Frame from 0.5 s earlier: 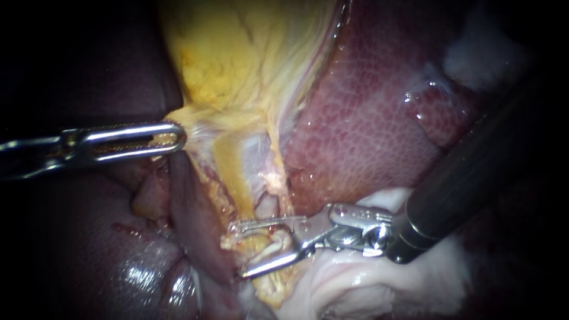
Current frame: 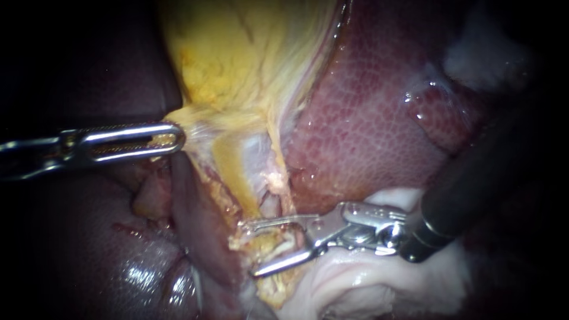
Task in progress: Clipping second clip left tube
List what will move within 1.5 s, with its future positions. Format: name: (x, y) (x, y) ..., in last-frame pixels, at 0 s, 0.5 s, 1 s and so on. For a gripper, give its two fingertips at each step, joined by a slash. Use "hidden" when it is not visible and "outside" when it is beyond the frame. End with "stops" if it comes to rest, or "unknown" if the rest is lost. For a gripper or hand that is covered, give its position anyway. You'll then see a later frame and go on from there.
white surgical clip: (276, 243) (290, 226) (279, 231) (273, 245)
right gripper: (240, 226)/(253, 273) (259, 208)/(266, 255) (254, 212)/(251, 262) (251, 225)/(246, 278)

